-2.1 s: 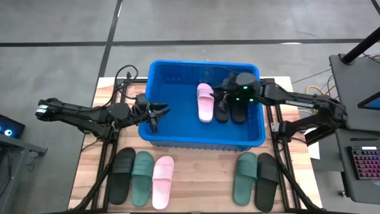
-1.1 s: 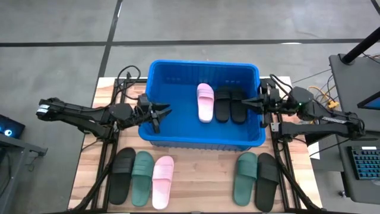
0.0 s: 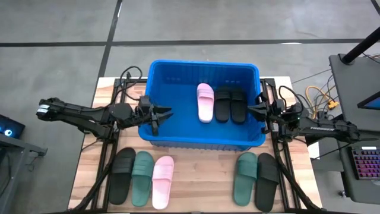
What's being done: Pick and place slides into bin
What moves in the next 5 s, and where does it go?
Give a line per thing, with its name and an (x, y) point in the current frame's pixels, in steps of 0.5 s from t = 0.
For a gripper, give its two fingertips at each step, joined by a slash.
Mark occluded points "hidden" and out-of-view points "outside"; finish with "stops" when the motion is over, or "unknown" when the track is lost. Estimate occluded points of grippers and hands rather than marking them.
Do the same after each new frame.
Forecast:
robot's left gripper: (172, 109)/(173, 112) (176, 116)/(175, 124) (179, 133)/(178, 140) (170, 153)/(171, 160) (157, 165)/(158, 173) (160, 176)/(161, 183) (163, 173)/(164, 181) (162, 170)/(163, 177) (163, 174)/(163, 174) (160, 172)/(160, 172) (169, 163)/(169, 163)

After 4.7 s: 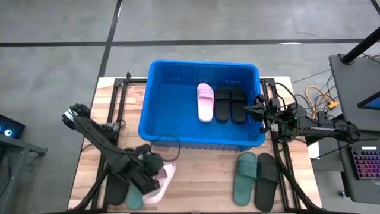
pink slide: (159, 183) (171, 171) (182, 156) (190, 132) (192, 113) (192, 105) (190, 103) stops
robot's left gripper: (160, 169)/(160, 169) (175, 155)/(175, 155) (187, 138)/(187, 138) (190, 115)/(190, 115) (188, 97)/(188, 97) (188, 91)/(188, 91) stops

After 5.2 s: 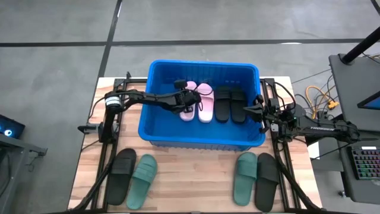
robot's left gripper: (188, 90)/(188, 90) (188, 90)/(188, 90) (189, 91)/(189, 91) (191, 91)/(191, 91) (193, 92)/(195, 96) (194, 92)/(197, 97) (195, 89)/(197, 95) (201, 90)/(203, 96) (196, 80)/(198, 86) (191, 100)/(190, 106) (184, 118)/(181, 123)

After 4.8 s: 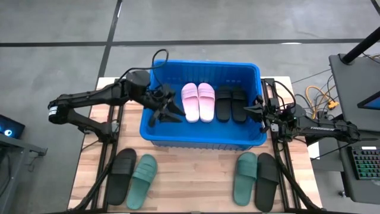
robot's left gripper: (185, 115)/(182, 120) (184, 120)/(181, 125) (184, 122)/(182, 127) (198, 126)/(195, 132) (201, 128)/(197, 135) (203, 118)/(200, 125) (188, 105)/(187, 111) (168, 105)/(166, 112) (166, 107)/(165, 115) (164, 107)/(163, 114) (161, 109)/(161, 116)
robot's right gripper: (242, 109)/(242, 109) (242, 109)/(242, 109) (242, 109)/(242, 109) (242, 109)/(242, 109) (242, 109)/(242, 109) (243, 110)/(242, 108) (241, 116)/(236, 107) (226, 132)/(225, 125) (224, 155)/(226, 148) (230, 171)/(234, 163) (236, 182)/(238, 174)

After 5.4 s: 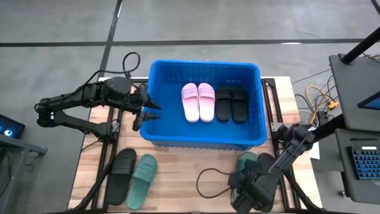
green slide: (244, 178) (244, 178) (243, 178) (241, 178) (239, 177) (239, 177) (239, 177) (238, 177) (232, 182) (221, 188) (207, 183)
robot's left gripper: (161, 109)/(161, 116) (161, 110)/(160, 117) (161, 110)/(160, 117) (161, 110)/(160, 117) (161, 109)/(160, 117) (161, 109)/(160, 117) (160, 110)/(160, 117) (160, 110)/(160, 117) (160, 108)/(160, 115) (161, 102)/(161, 109) (154, 94)/(154, 102)
robot's right gripper: (241, 184)/(243, 176) (240, 182)/(243, 175) (241, 179)/(242, 174) (242, 175)/(242, 175) (235, 170)/(235, 170) (235, 171)/(235, 170) (237, 175)/(239, 169) (239, 170)/(242, 164) (239, 170)/(240, 170) (223, 174)/(223, 174) (211, 171)/(211, 171)

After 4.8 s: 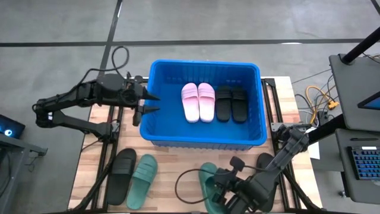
green slide: (212, 190) (199, 174) (188, 154) (181, 126) (178, 100) (174, 100) (170, 99) (168, 97) stops
robot's left gripper: (160, 99)/(160, 107) (142, 87)/(142, 96) (138, 87)/(138, 96) (127, 86)/(126, 95) (124, 87)/(124, 94) (125, 84)/(127, 91) (112, 81)/(114, 88) (104, 79)/(105, 86) stops
robot's right gripper: (215, 174)/(215, 174) (204, 157)/(204, 157) (191, 138)/(191, 138) (182, 106)/(182, 106) (183, 82)/(183, 82) (179, 83)/(179, 83) (173, 88)/(173, 88) (169, 85)/(169, 85) stops

